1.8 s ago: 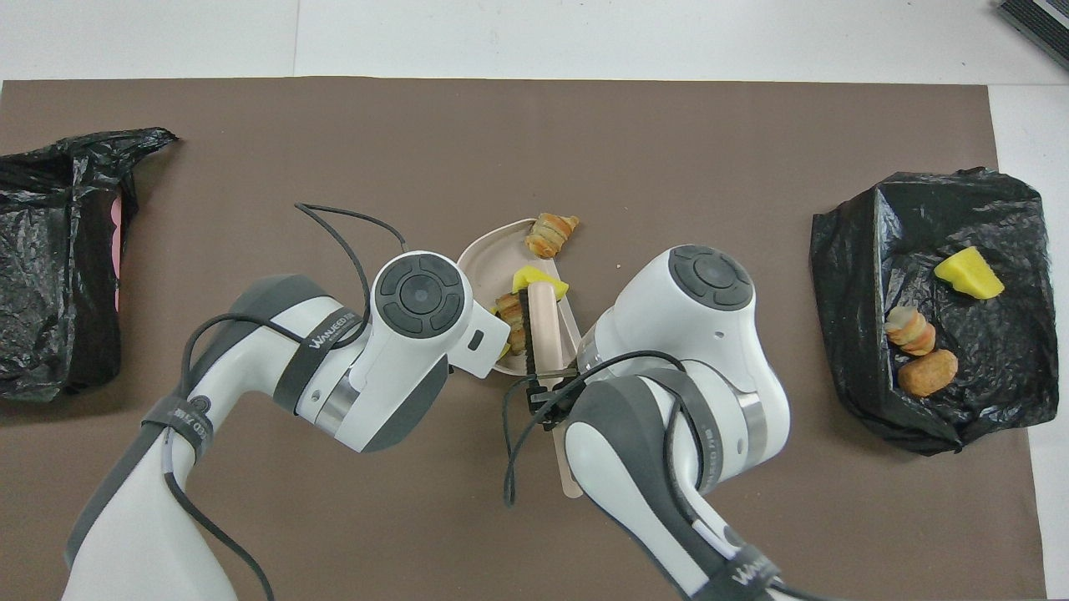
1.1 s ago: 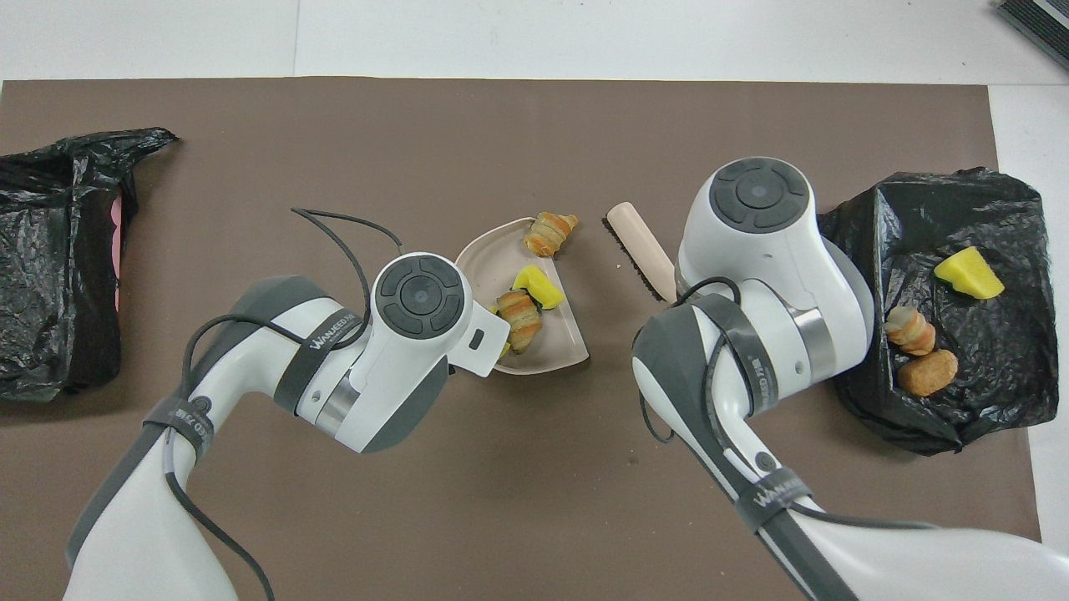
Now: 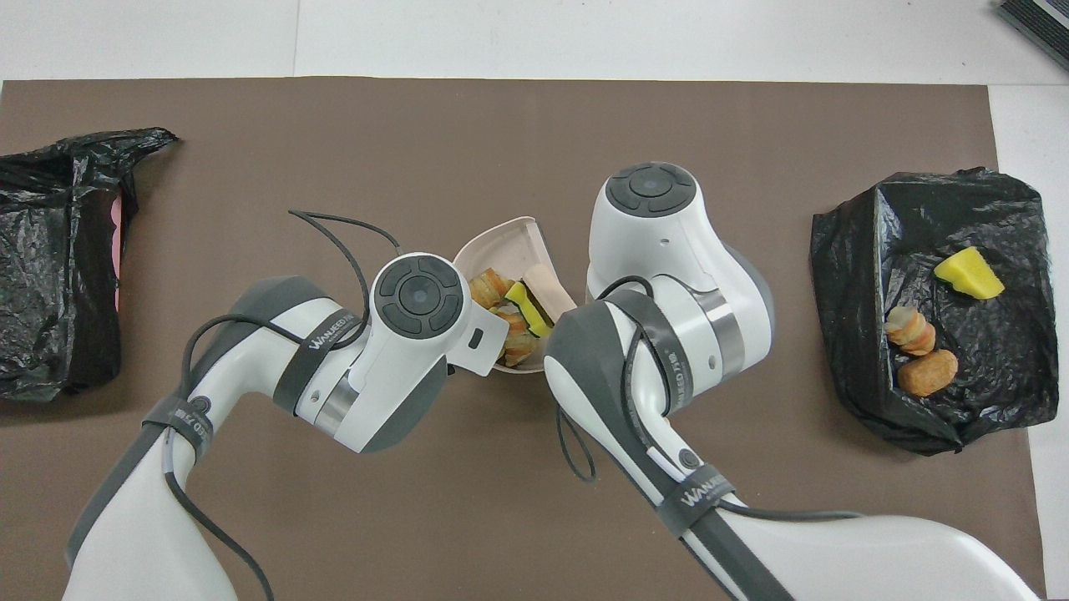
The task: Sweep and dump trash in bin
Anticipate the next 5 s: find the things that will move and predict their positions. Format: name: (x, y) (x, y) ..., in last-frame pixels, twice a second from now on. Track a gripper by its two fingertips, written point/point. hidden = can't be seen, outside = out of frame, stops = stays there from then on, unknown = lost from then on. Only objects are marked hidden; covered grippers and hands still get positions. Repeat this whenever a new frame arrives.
beige dustpan: (503, 304) (493, 299) (493, 299) (497, 311) (496, 314) (482, 312) (415, 301) (272, 286) (81, 272) hidden hidden
beige hand brush: (595, 347) (653, 321) (702, 334) (651, 370) (592, 382) (597, 377) (605, 382) (560, 417) (550, 466) (545, 484) (553, 484)
small croissant: (488, 289) (483, 284) (484, 285) (489, 296) (486, 299) (474, 297) (409, 284) (268, 267) (74, 259) hidden hidden
plump striped croissant: (516, 337) (527, 331) (528, 331) (532, 342) (515, 344) (502, 344) (433, 335) (285, 326) (85, 317) hidden hidden
yellow and green sponge: (529, 307) (593, 307) (598, 307) (586, 312) (548, 320) (537, 319) (475, 313) (334, 301) (129, 284) (22, 279) (16, 287)
yellow sponge piece: (488, 334) (485, 332) (486, 334) (491, 343) (483, 342) (469, 342) (396, 330) (279, 319) hidden hidden hidden
robot's left gripper: (431, 338)/(423, 319) (421, 334)/(414, 314) (421, 334)/(415, 314) (426, 345)/(420, 325) (424, 348)/(418, 328) (411, 341)/(406, 321) (351, 322)/(348, 300) (156, 304)/(154, 280) outside outside outside
robot's right gripper: (620, 372)/(606, 382) (680, 365)/(661, 370) (742, 368)/(723, 373) (678, 392)/(662, 397) (609, 407)/(593, 411) (616, 407)/(598, 409) (626, 420)/(607, 419) (557, 470)/(537, 470) (554, 516)/(537, 517) (553, 514)/(536, 515) (569, 511)/(516, 513)

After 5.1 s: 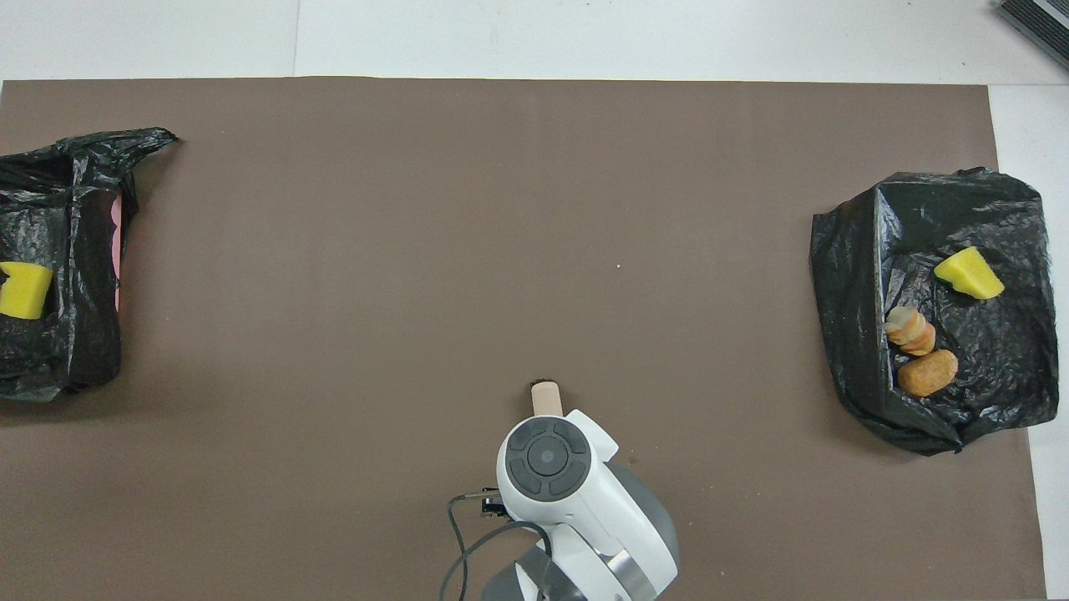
beige dustpan: hidden hidden hidden (92, 219) (306, 219) (433, 222) (497, 222) (518, 221) stops
robot's left gripper: outside outside outside outside (251, 285)/(232, 270) (425, 299)/(404, 294) (509, 280)/(489, 279) (528, 275)/(502, 275) (490, 277)/(423, 280) (303, 295)/(223, 290) (100, 292)/(2, 279)
robot's right gripper: (573, 504)/(509, 506) (580, 445)/(516, 445) (690, 320)/(624, 308) (818, 263)/(746, 244) (950, 302)/(866, 288) outside/(994, 320) outside/(996, 322) outside/(1012, 330) outside/(1013, 332) outside/(1012, 332) outside/(1003, 332)

